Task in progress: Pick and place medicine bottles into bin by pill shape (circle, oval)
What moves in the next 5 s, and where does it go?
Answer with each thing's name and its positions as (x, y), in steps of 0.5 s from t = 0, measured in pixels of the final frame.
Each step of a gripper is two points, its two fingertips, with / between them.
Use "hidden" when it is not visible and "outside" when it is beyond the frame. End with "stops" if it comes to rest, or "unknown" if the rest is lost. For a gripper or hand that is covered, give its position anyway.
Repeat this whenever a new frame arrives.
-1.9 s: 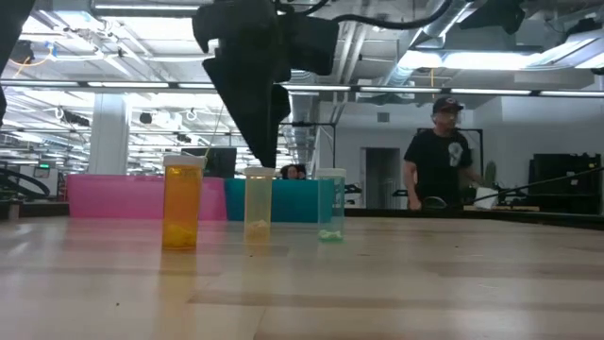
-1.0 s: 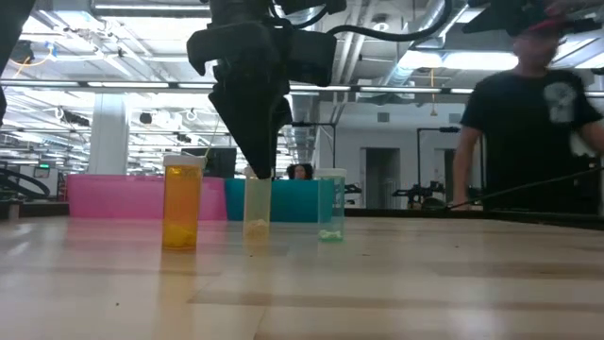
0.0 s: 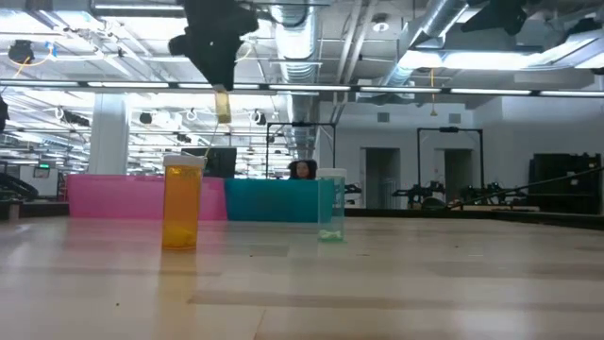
pale yellow pill bottle: (223, 105) (195, 163) hidden hidden hidden hidden hidden hidden hidden hidden hidden
robot's left gripper: (222, 93)/(230, 92) (195, 154)/(203, 155) (191, 178)/(199, 180) (198, 184)/(206, 186) (200, 185)/(208, 187) (202, 182)/(218, 185) (241, 146)/(256, 144) (260, 96)/(262, 67) (225, 101)/(204, 61) (215, 165)/(179, 148) (203, 180)/(175, 171)

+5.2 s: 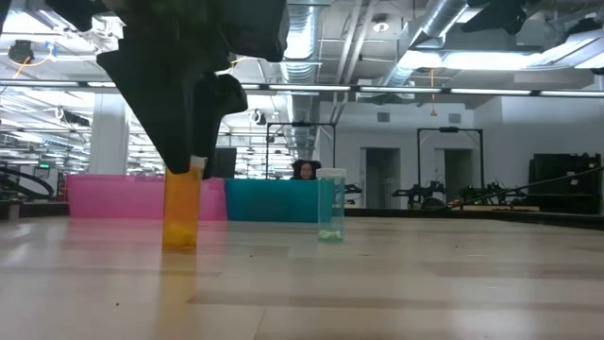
amber pill bottle: (182, 202) (182, 194) (215, 130) (193, 153) (171, 176) hidden hidden hidden hidden hidden hidden
robot's left gripper: (204, 179)/(183, 174) (198, 176)/(188, 172) (217, 118)/(222, 116) (173, 128)/(182, 129) (167, 164)/(177, 166) (170, 186)/(180, 188) (178, 187)/(188, 189) (175, 187)/(192, 190) (207, 158)/(229, 157) (307, 88)/(315, 63) (351, 132)/(346, 112)

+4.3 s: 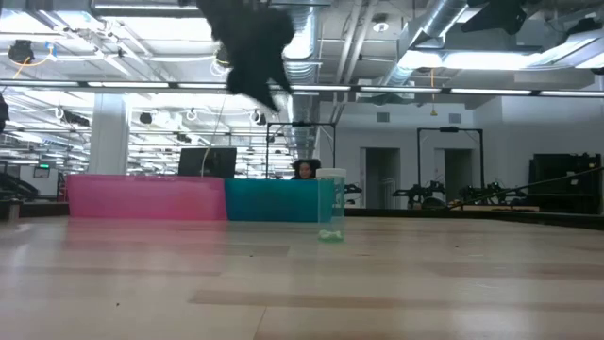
clear green pill bottle: (330, 205) (330, 205) (330, 205) (330, 205) (330, 205) (338, 203) (336, 213) (332, 226) (334, 226) (341, 226) (344, 226)
robot's left gripper: (278, 114)/(290, 99) (323, 116)/(323, 91) (340, 174)/(329, 161) (333, 176)/(322, 171) (336, 173)/(328, 170) (340, 169)/(336, 167) (330, 174)/(327, 172) (338, 194)/(316, 198) (329, 223)/(304, 230) (327, 223)/(318, 225) (320, 218)/(310, 220)

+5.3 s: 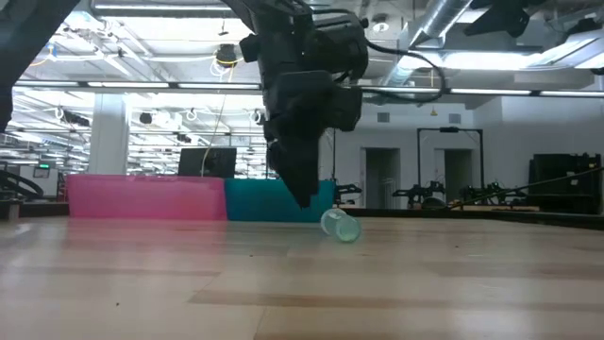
clear green pill bottle: (341, 226) (341, 226) (342, 226) (342, 226) (342, 226) (349, 210) (330, 170) (261, 132) (201, 134) (173, 131) (165, 124)
robot's left gripper: (305, 207)/(311, 196) (314, 204)/(350, 187) (314, 205)/(358, 190) (319, 235)/(366, 222) (321, 233)/(362, 222) (331, 233)/(352, 228) (338, 161)/(354, 154) (244, 115)/(256, 118) (191, 125)/(204, 128) (162, 117)/(175, 119) (151, 108)/(162, 107)

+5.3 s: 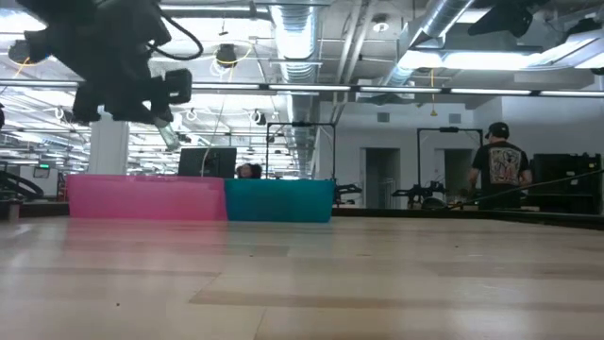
clear green pill bottle: (167, 133) (160, 167) hidden hidden hidden hidden hidden hidden hidden hidden hidden
robot's left gripper: (160, 121)/(171, 119) (155, 150)/(166, 152) (154, 175)/(165, 177) (151, 181)/(162, 184) (153, 186)/(163, 189) (153, 189)/(164, 191) (160, 182)/(176, 186) (191, 160)/(206, 163) (221, 73)/(235, 67) outside (154, 33)/(151, 13)
robot's right gripper: (473, 10)/(468, 34) (472, 11)/(468, 35) (472, 12)/(468, 36) (472, 12)/(467, 36) (472, 12)/(467, 36) (472, 12)/(467, 36) (472, 12)/(467, 36) (470, 9)/(466, 34) (469, 7)/(465, 32) outside (453, 5)/(446, 30)

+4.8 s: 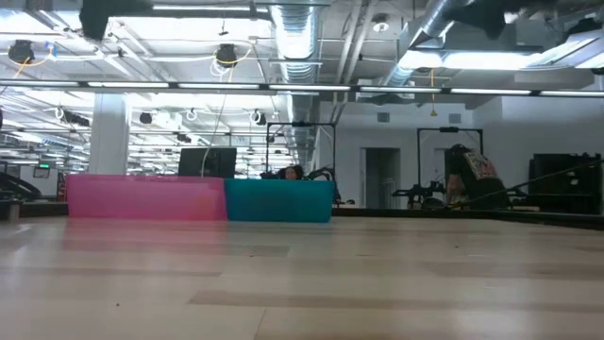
robot's left gripper: (157, 7)/outside (152, 63)/(149, 43) (153, 78)/(149, 58) (153, 77)/(148, 59) (154, 82)/(151, 65) (157, 97)/(149, 81) stops
robot's right gripper: outside/(445, 14) (456, 34)/(448, 58) (478, 16)/(460, 50) (481, 16)/(468, 46) (473, 56)/(462, 83) (471, 71)/(462, 93) (470, 88)/(461, 107) stops

